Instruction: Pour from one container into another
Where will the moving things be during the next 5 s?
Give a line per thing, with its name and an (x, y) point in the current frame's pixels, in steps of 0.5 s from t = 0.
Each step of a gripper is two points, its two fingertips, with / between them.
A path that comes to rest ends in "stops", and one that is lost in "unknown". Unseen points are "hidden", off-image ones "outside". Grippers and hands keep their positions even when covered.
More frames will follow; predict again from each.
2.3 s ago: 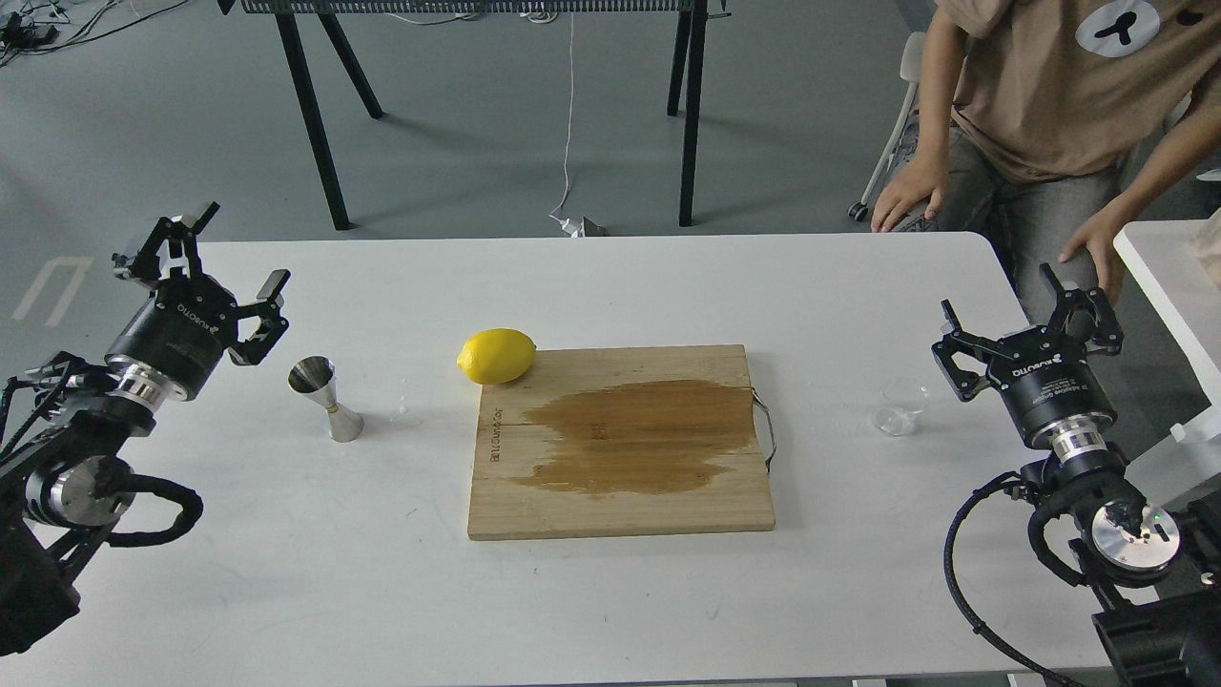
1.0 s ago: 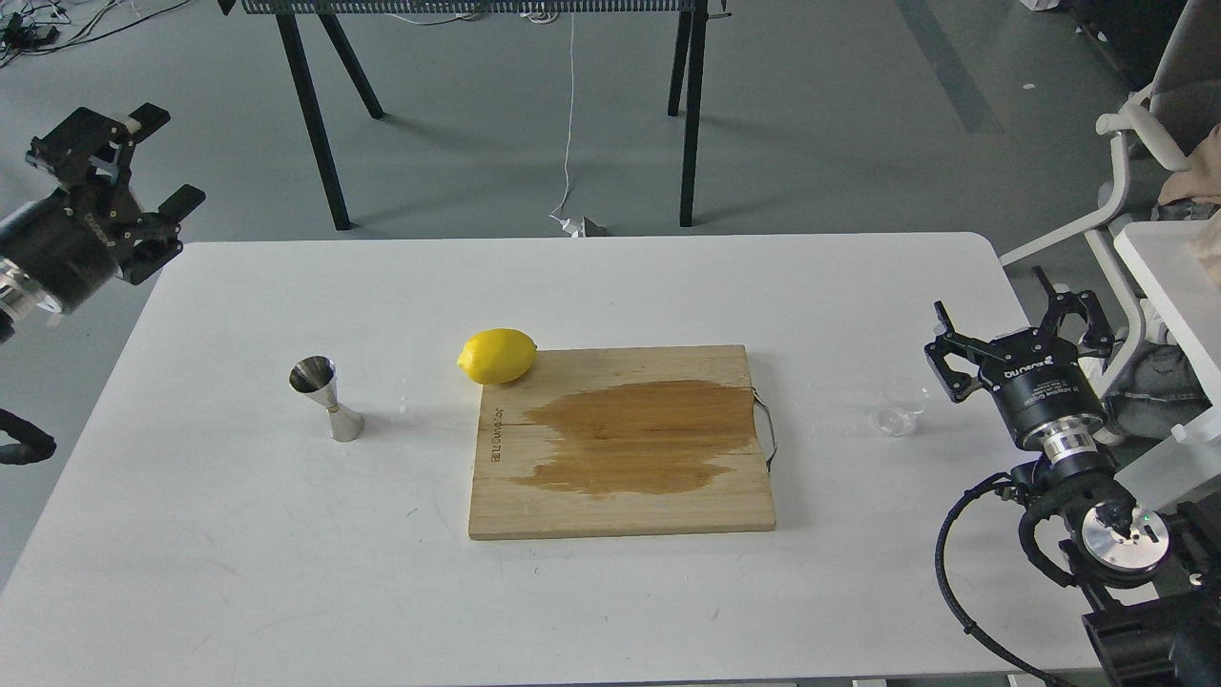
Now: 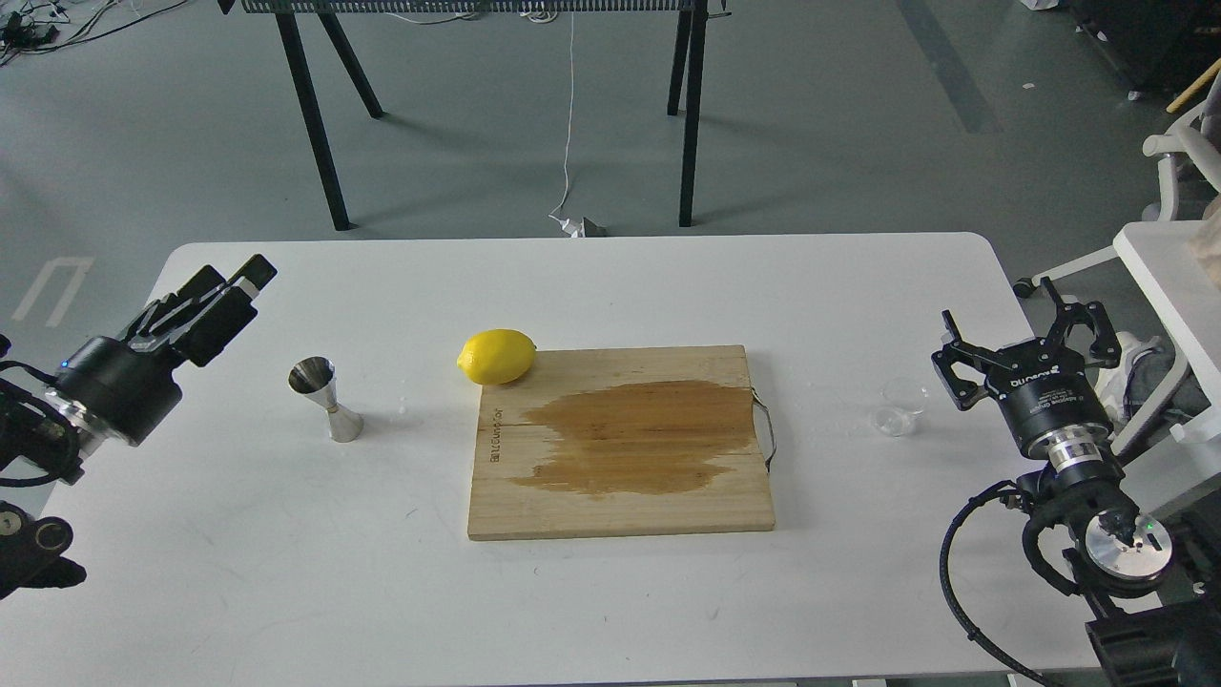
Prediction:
robot's left gripper: (272, 275)/(223, 279) (321, 404)/(263, 391) (333, 438)/(275, 429) (359, 424)/(302, 413) (375, 418)/(319, 408) (371, 404)/(314, 398) (377, 393)/(325, 389) (365, 392)/(331, 389) (356, 393)/(335, 391) (347, 397)/(336, 396) (345, 377)/(338, 377)

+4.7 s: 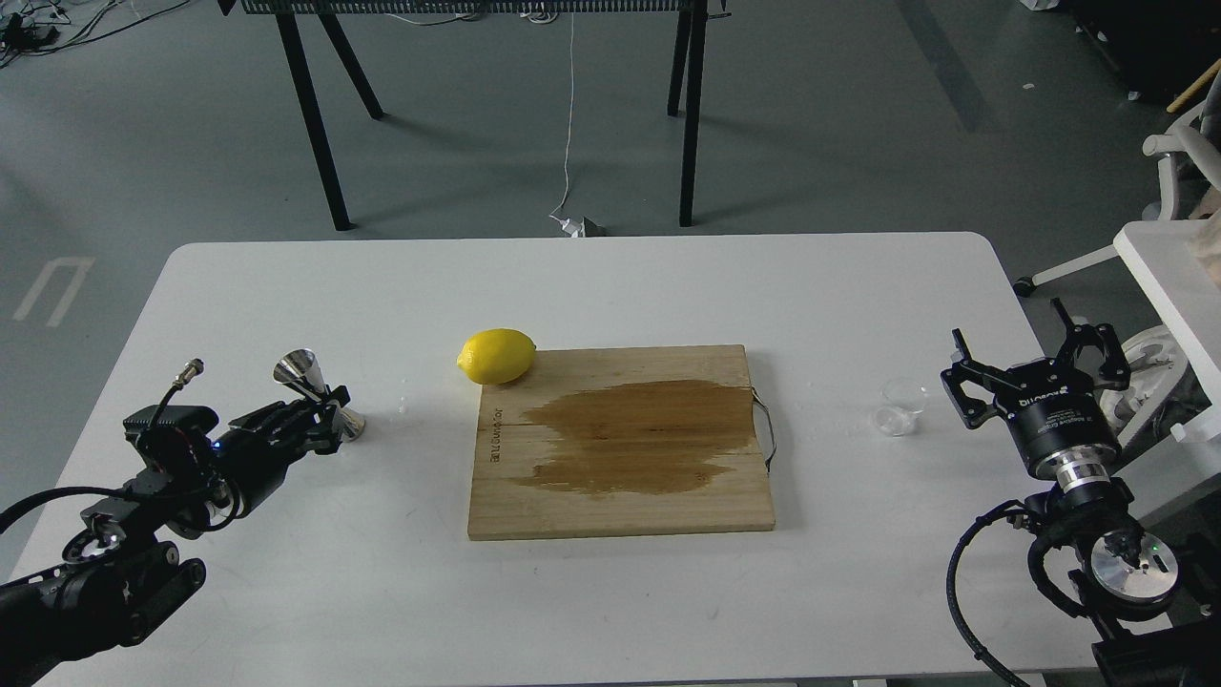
steel jigger: (319, 393) (321, 361) (417, 203) (635, 306) (673, 403) (639, 390) (634, 392) (628, 398) stops
robot's left gripper: (346, 396)/(337, 395) (348, 346)/(341, 345) (469, 208)/(462, 206) (670, 329)/(664, 324) (694, 414)/(688, 408) (659, 399)/(651, 392) (658, 401)/(643, 389) (649, 407)/(630, 390) (656, 412)/(617, 380) (650, 416)/(610, 383) (624, 425)/(584, 392)
robot's right gripper: (1058, 302)/(967, 328) (1058, 302)/(966, 328) (1066, 311)/(976, 336) (1070, 311)/(980, 336) (1071, 313)/(981, 338) stops

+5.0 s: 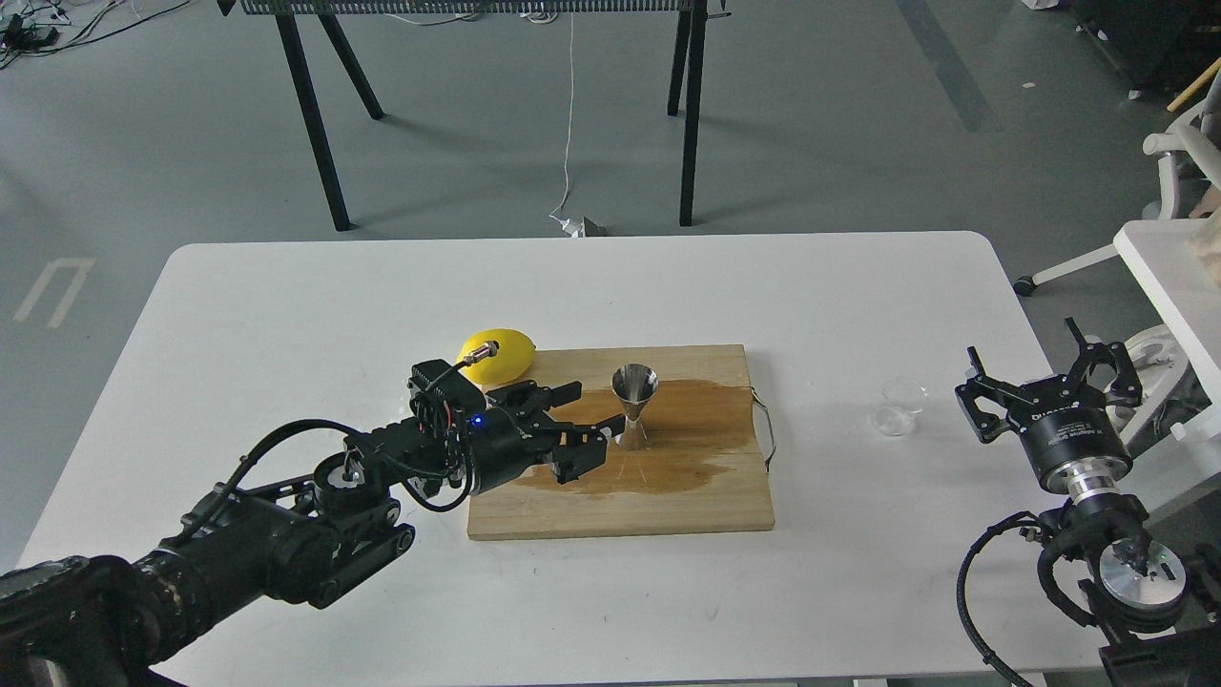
small clear glass cup: (900, 406) (900, 406) (900, 406) (900, 406) (900, 406) (900, 406) (899, 406) (890, 406) (881, 406) (859, 364) (809, 313)
robot's left gripper: (623, 425)/(583, 392) (553, 397)/(515, 393) (446, 226)/(457, 283) (349, 162)/(392, 226) (346, 167)/(389, 231) (343, 171)/(386, 235) (342, 177)/(385, 241) (338, 179)/(380, 243) (329, 182)/(371, 245) stops
robot's right gripper: (1072, 322)/(982, 346) (1089, 317)/(995, 342) (1094, 404)/(1007, 438) (1003, 392)/(926, 418) (964, 411)/(892, 432) (937, 405)/(868, 424) (925, 401)/(867, 416) (899, 400)/(865, 411) (893, 399)/(863, 409) (863, 349)/(833, 364) (815, 286)/(789, 312)

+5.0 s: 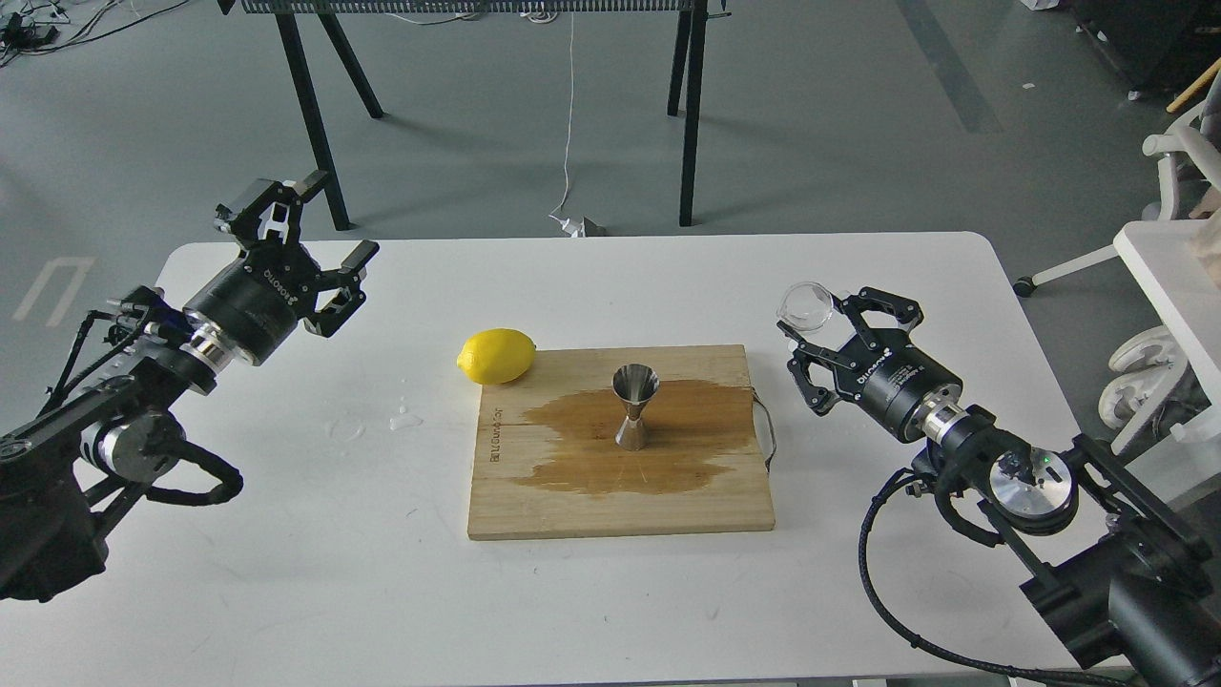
small clear glass cup: (807, 311) (703, 311) (642, 337) (630, 347) (627, 345) (624, 343) (623, 338) (627, 338) (630, 343) (631, 339) (626, 327)
robot's right gripper: (813, 284)/(787, 311) (703, 280)/(691, 314) (641, 299)/(639, 333) (625, 307)/(633, 338) (616, 304)/(631, 332) (610, 303)/(628, 328) (605, 299)/(627, 321) (605, 302)/(629, 321) (608, 309)/(634, 326) (607, 307)/(633, 323) (608, 290)/(627, 316)

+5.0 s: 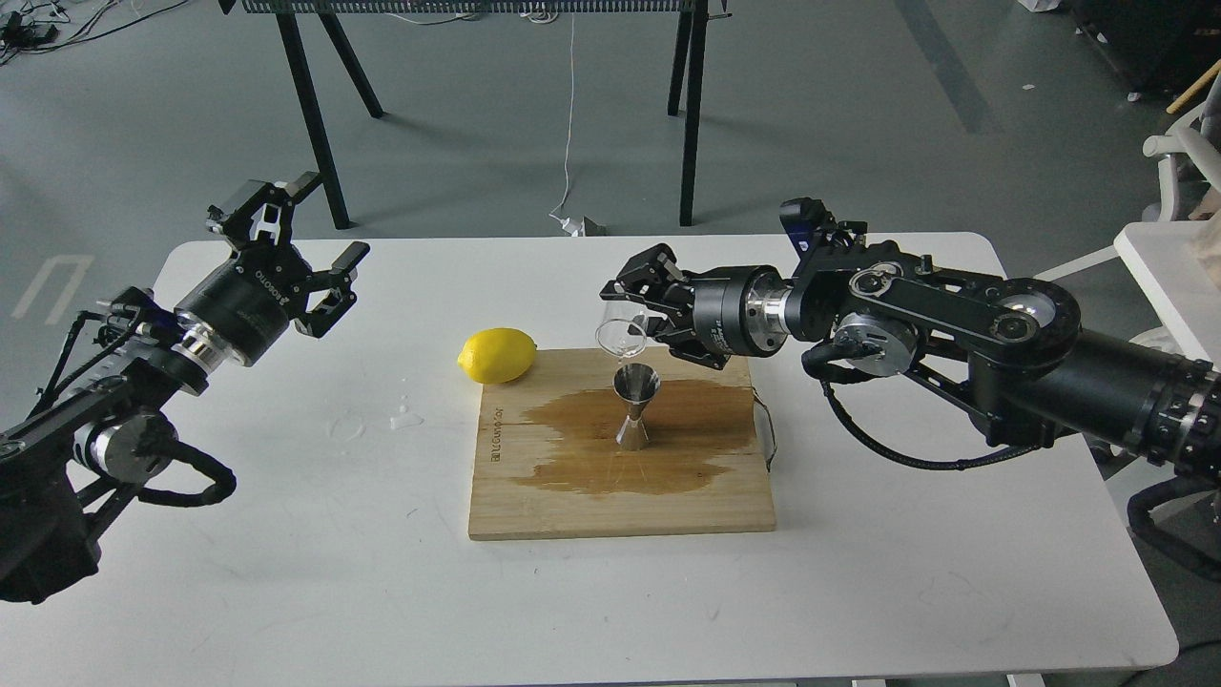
small clear glass cup: (626, 326) (827, 254) (972, 330) (954, 381) (938, 398) (929, 404) (921, 400) (917, 403) (914, 403) (909, 403) (903, 406)
robot's right gripper: (610, 288)/(629, 316) (827, 225)/(799, 255) (983, 322)/(947, 332) (952, 394)/(918, 399) (948, 400)/(908, 406) (952, 398)/(901, 407) (950, 397)/(888, 409) (951, 400)/(880, 413) stops

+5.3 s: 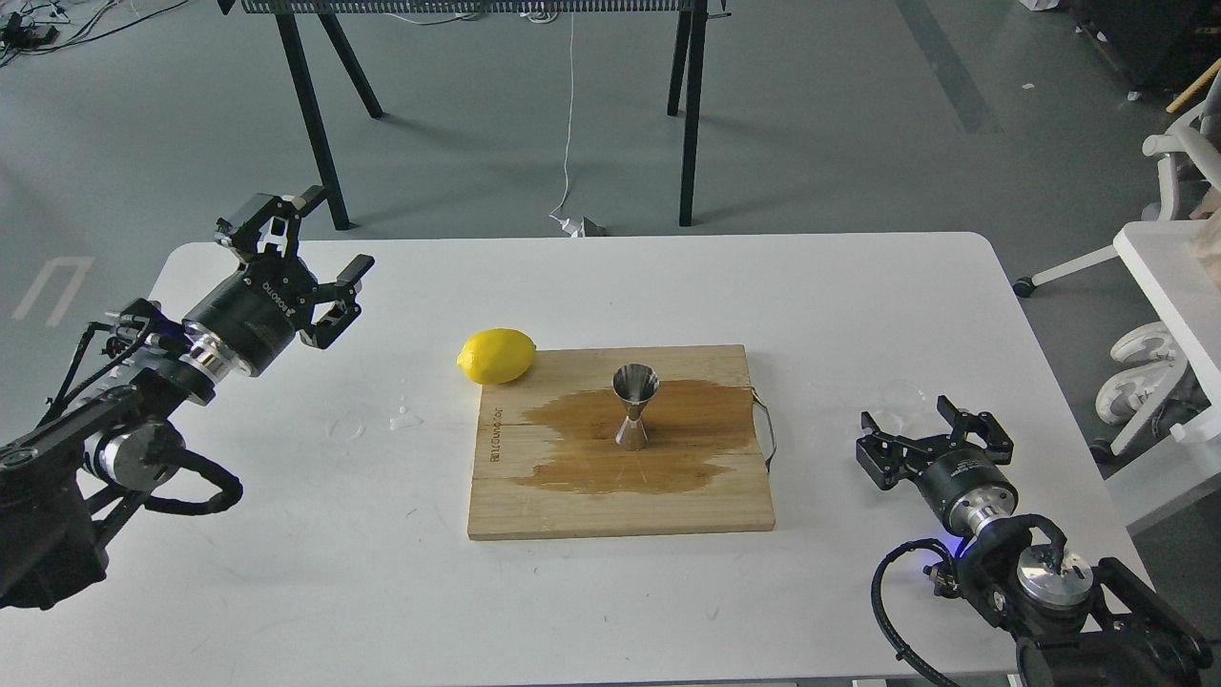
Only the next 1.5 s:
robot's left gripper: (325, 197)/(364, 259) (323, 197)/(363, 259) (310, 200)/(351, 263) (263, 201)/(312, 263)
robot's right gripper: (943, 401)/(872, 414) (935, 414)/(864, 431) (1020, 352)/(937, 376) (997, 235)/(914, 275)

